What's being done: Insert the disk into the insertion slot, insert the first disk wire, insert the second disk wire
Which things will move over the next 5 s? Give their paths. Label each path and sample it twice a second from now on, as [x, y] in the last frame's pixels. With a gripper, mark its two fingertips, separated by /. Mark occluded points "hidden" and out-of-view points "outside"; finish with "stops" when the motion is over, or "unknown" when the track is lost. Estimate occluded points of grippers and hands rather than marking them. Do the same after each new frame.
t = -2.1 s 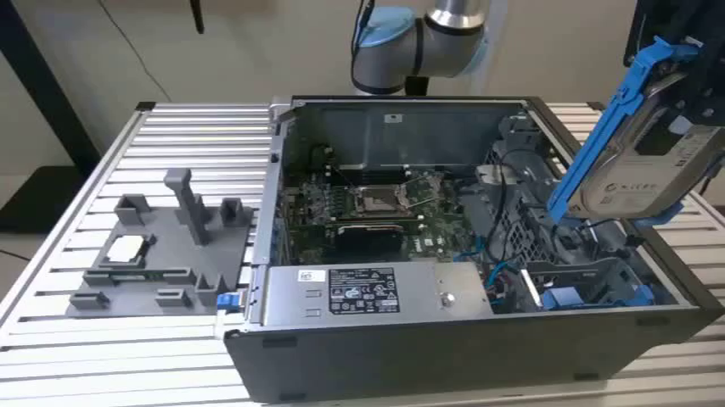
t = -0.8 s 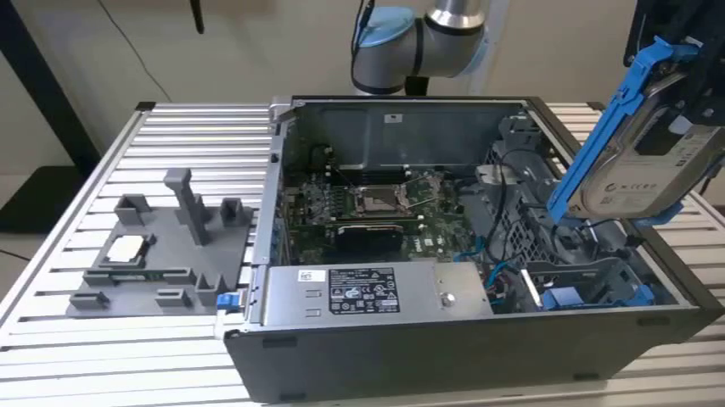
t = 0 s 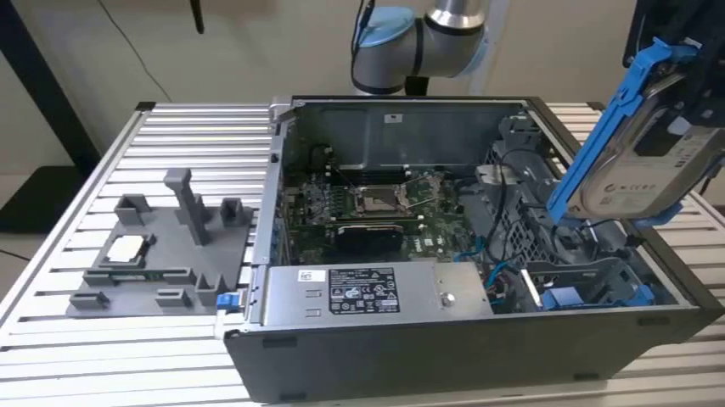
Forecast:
hard disk in blue caddy: [653, 140] [649, 151] [645, 161] [642, 170] [641, 176] [639, 181] [636, 186] [630, 194] [625, 201] [621, 207] [620, 212]
gripper: [629, 135]/[647, 152] [626, 143]/[644, 160] [626, 156]/[644, 174] [624, 165]/[642, 183] [622, 170]/[640, 189] [622, 174]/[639, 192] [619, 178]/[636, 197] [614, 185]/[631, 204] [609, 193]/[625, 212] [607, 198]/[623, 217] [609, 202]/[624, 221]

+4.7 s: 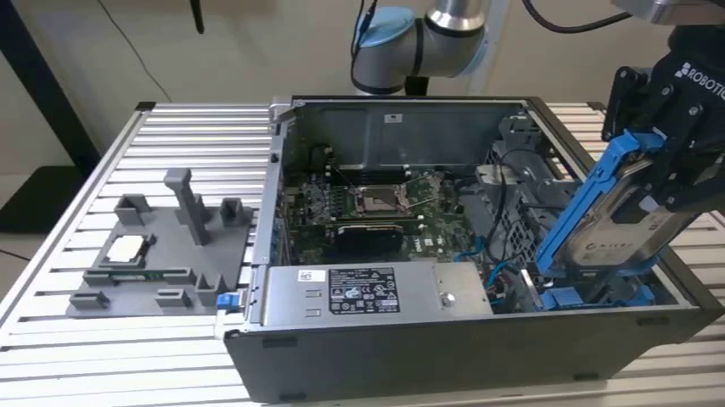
hard disk in blue caddy: [620, 209] [621, 214] [617, 217] [613, 220] [611, 225] [608, 229] [604, 235] [601, 240] [597, 246] [594, 251] [593, 254]
gripper: [607, 200]/[623, 219] [609, 204]/[624, 223] [605, 206]/[620, 224] [600, 208]/[614, 226] [597, 212]/[611, 230] [595, 215]/[609, 234] [590, 222]/[604, 240] [586, 228]/[599, 247] [582, 234]/[594, 253] stops

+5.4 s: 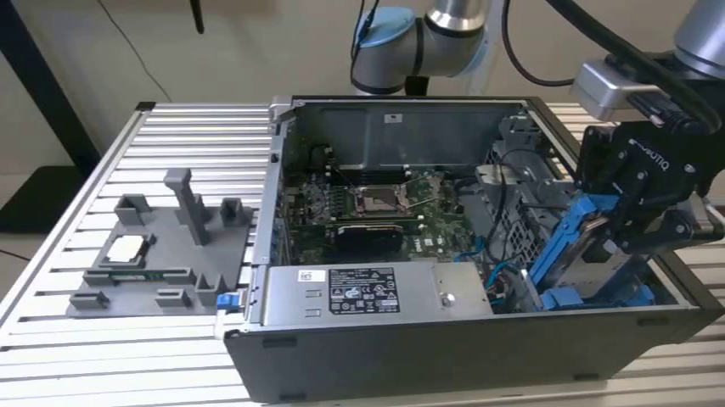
hard disk in blue caddy: [592, 257] [592, 259] [591, 260] [591, 261] [591, 262] [582, 277] [565, 305] stops
gripper: [579, 236]/[593, 256] [578, 234]/[594, 259] [578, 234]/[595, 259] [577, 231]/[597, 261] [580, 237]/[592, 255] [580, 237]/[592, 256] [577, 234]/[593, 258] [580, 228]/[597, 252] [582, 220]/[599, 244] [580, 215]/[596, 238] [579, 211]/[595, 234]

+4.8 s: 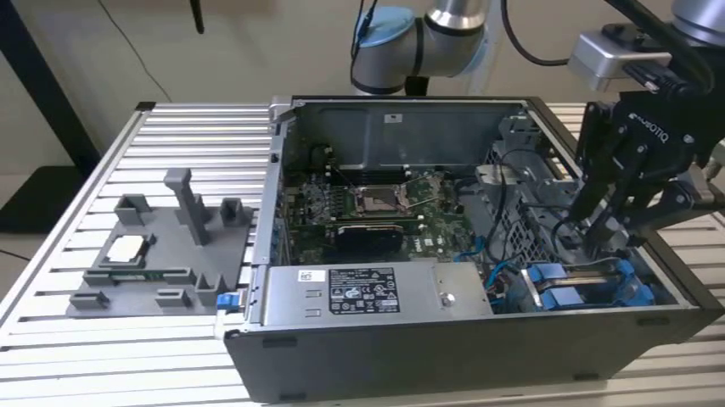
gripper: [580, 213]/[596, 236] [579, 208]/[595, 231] [581, 206]/[597, 229] [580, 205]/[596, 228] [576, 203]/[591, 225] [572, 196]/[585, 218] [573, 199]/[577, 206] stops

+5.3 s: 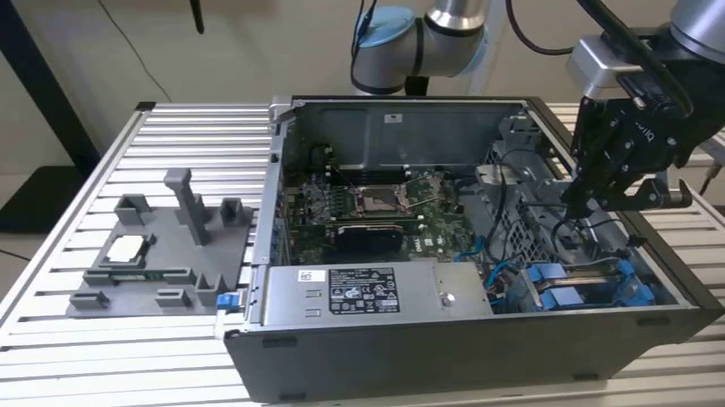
gripper: [571, 202]/[576, 212] [570, 205]/[577, 218] [571, 209]/[575, 216] [571, 209]/[575, 216] [571, 209]/[575, 216] [572, 211]/[576, 218] [577, 218]/[582, 225] [581, 223]/[585, 230] [582, 224]/[586, 232] stops

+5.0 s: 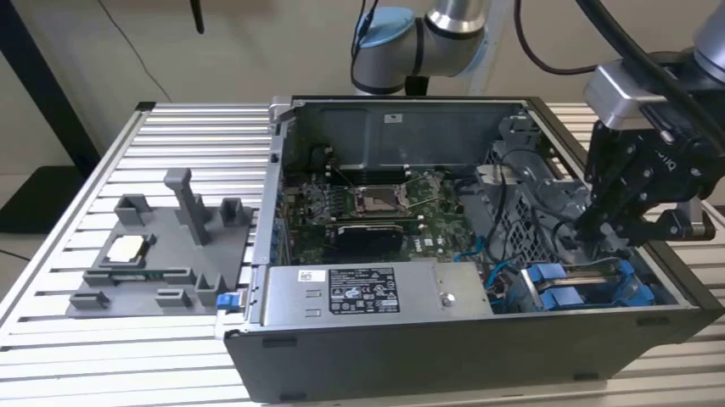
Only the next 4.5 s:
gripper: [584, 227]/[589, 235] [590, 236]/[594, 244] [593, 244]/[597, 252] [595, 248]/[599, 256] [598, 250]/[603, 258] [602, 252]/[607, 260] stops

